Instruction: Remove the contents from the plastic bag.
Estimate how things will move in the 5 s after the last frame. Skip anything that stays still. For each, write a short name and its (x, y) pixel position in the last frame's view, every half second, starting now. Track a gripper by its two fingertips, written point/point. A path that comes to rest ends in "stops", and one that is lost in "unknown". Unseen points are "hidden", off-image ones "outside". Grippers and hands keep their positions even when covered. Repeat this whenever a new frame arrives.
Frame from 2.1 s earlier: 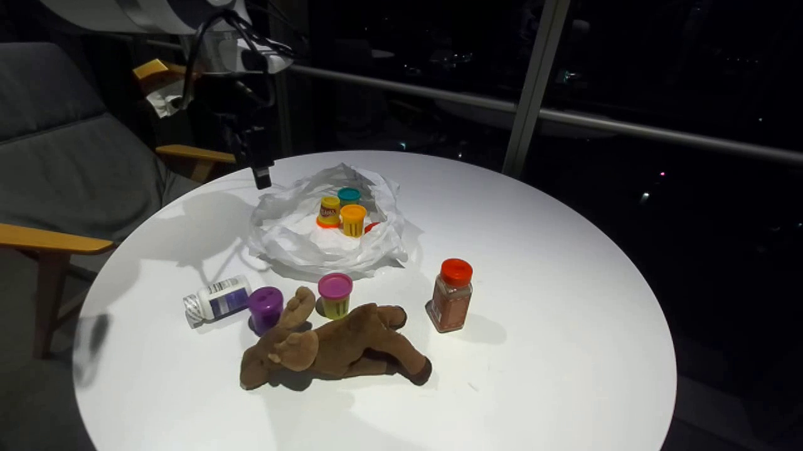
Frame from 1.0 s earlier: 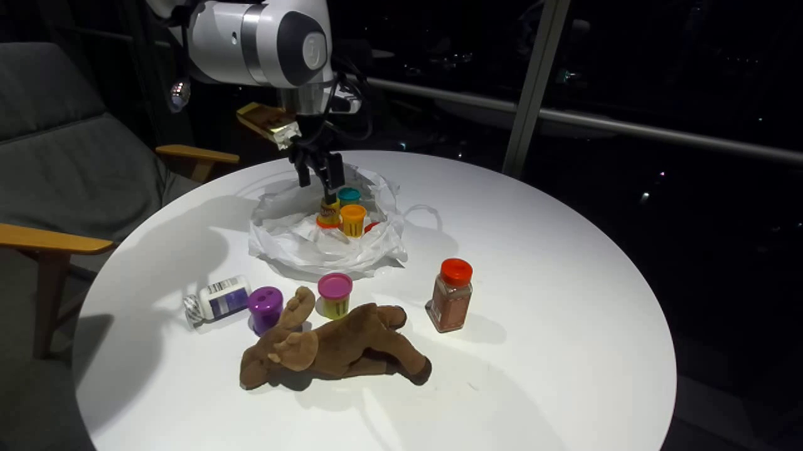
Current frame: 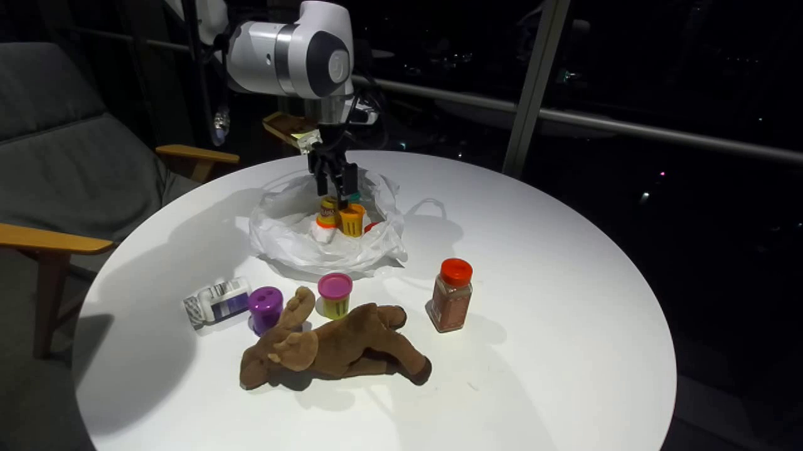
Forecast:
yellow Play-Doh tub with red-orange lid: (329, 213) (329, 213) (329, 213) (329, 213) (329, 213) (328, 212) (324, 202) (319, 191) (306, 183) (239, 193) (217, 220)
gripper: (343, 209)/(324, 196) (345, 199)/(322, 185) (342, 205)/(325, 190) (335, 212)/(324, 197) (326, 208)/(316, 193) (335, 220)/(326, 203) (334, 214)/(329, 204) (333, 204)/(329, 196) (314, 181)/(311, 174) (245, 194)/(241, 187) (196, 244)/(188, 236)

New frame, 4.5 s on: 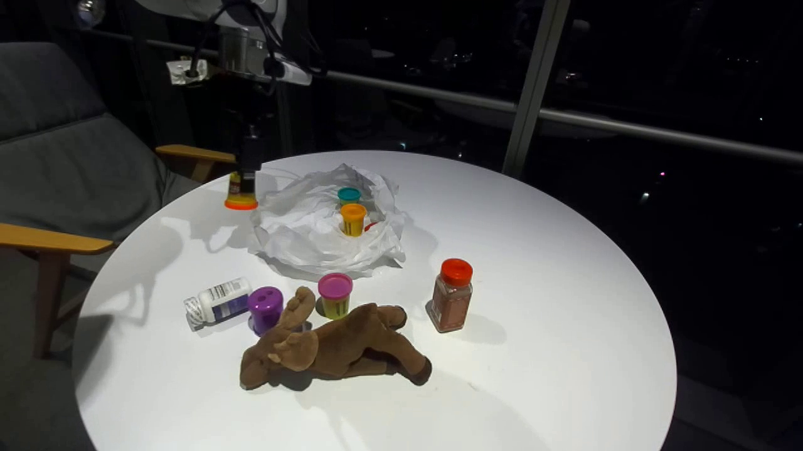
yellow Play-Doh tub with red-orange lid: (241, 192) (218, 218) (196, 244) (187, 263) (201, 263) (207, 262) stops
gripper: (249, 192)/(245, 185) (200, 240)/(192, 232) (156, 279)/(147, 268) (196, 256)/(188, 244) (207, 255)/(198, 239) (270, 184)/(253, 160) (305, 184)/(285, 161) (306, 204)/(291, 179) (333, 230)/(317, 206) (361, 223)/(343, 203) (358, 226)/(349, 215)

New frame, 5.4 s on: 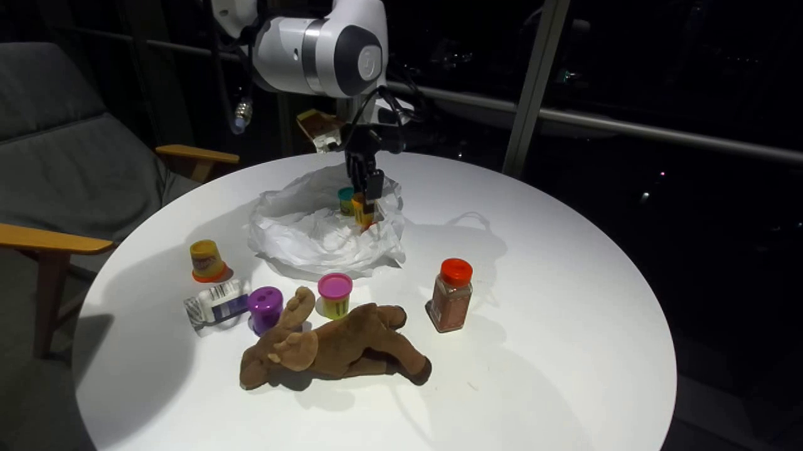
yellow tub with light orange lid: (364, 210) (388, 188) (408, 208) (415, 242) (414, 270) (415, 280) stops
gripper: (370, 212)/(361, 202) (396, 186)/(387, 175) (415, 212)/(407, 197) (422, 248)/(413, 232) (418, 280)/(409, 264) (431, 278)/(417, 253) (403, 206)/(380, 184) (342, 202)/(311, 185) (355, 211)/(319, 201) (363, 209)/(326, 201) (364, 206)/(328, 198)

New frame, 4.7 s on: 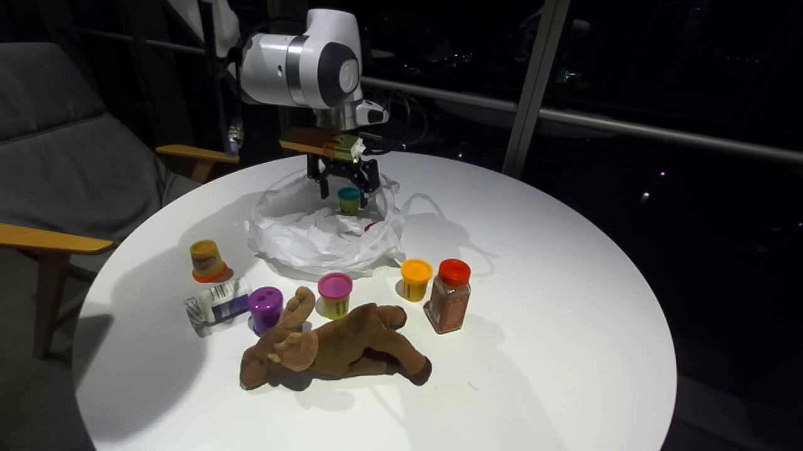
green tub with teal lid: (349, 202) (349, 202) (349, 202) (352, 189) (355, 177) (353, 167) (330, 172) (307, 176) (244, 200) (144, 224) (114, 251)
gripper: (363, 207)/(327, 199) (364, 206)/(329, 198) (360, 207)/(336, 202) (355, 200)/(337, 196) (368, 176)/(349, 172) (366, 175)/(347, 171) (343, 180)/(327, 174) (330, 171)/(317, 160) (256, 203)/(246, 190) (97, 263)/(101, 240) (100, 259)/(97, 236)

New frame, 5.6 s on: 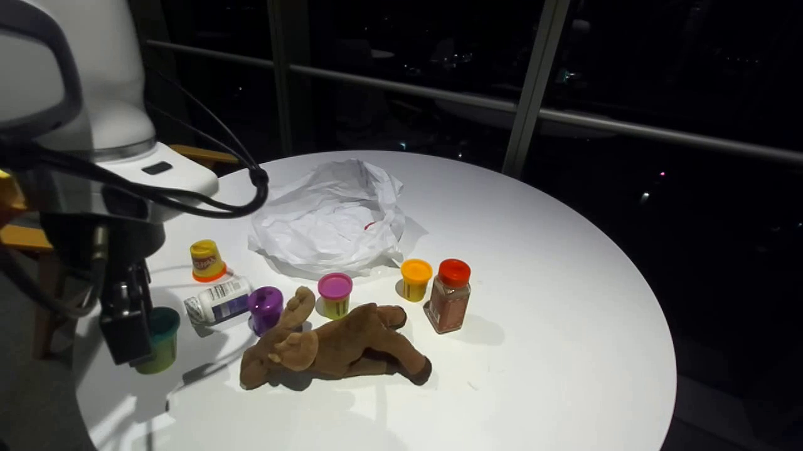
green tub with teal lid: (152, 341) (170, 343) (189, 345) (199, 347) stops
gripper: (144, 360)/(142, 331) (182, 366)/(179, 335) (190, 368)/(184, 339) (213, 366)/(198, 331) (211, 305)/(187, 268) (255, 205)/(236, 178) (299, 200)/(294, 175) (328, 223)/(328, 199) (360, 231)/(362, 207) (371, 236)/(374, 214) (382, 240)/(385, 228)

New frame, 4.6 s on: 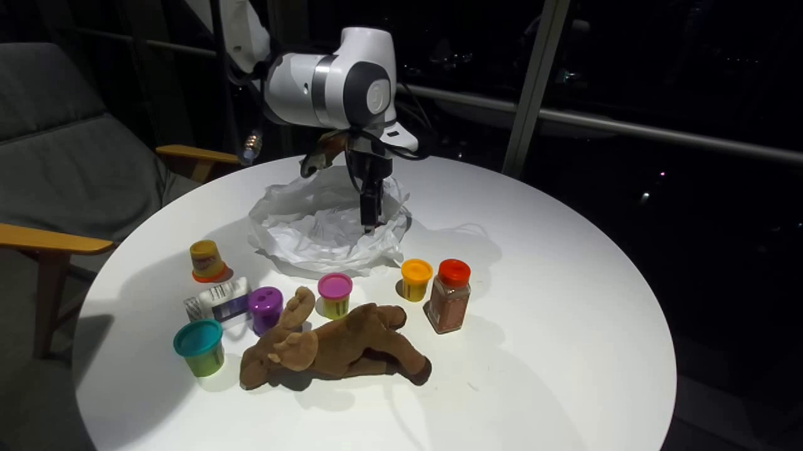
red toy strawberry: (371, 231) (378, 229) (382, 192) (372, 135) (359, 189) (331, 284) (301, 271) (222, 200) (168, 197) (156, 215) (164, 226)
gripper: (372, 238)/(376, 217) (384, 240)/(387, 228) (392, 198)/(395, 188) (381, 132)/(384, 122) (368, 195)/(372, 184) (340, 313)/(346, 292) (324, 281)/(325, 258) (221, 203)/(223, 184) (181, 204)/(179, 188) (167, 222)/(162, 209) (175, 232)/(167, 220)

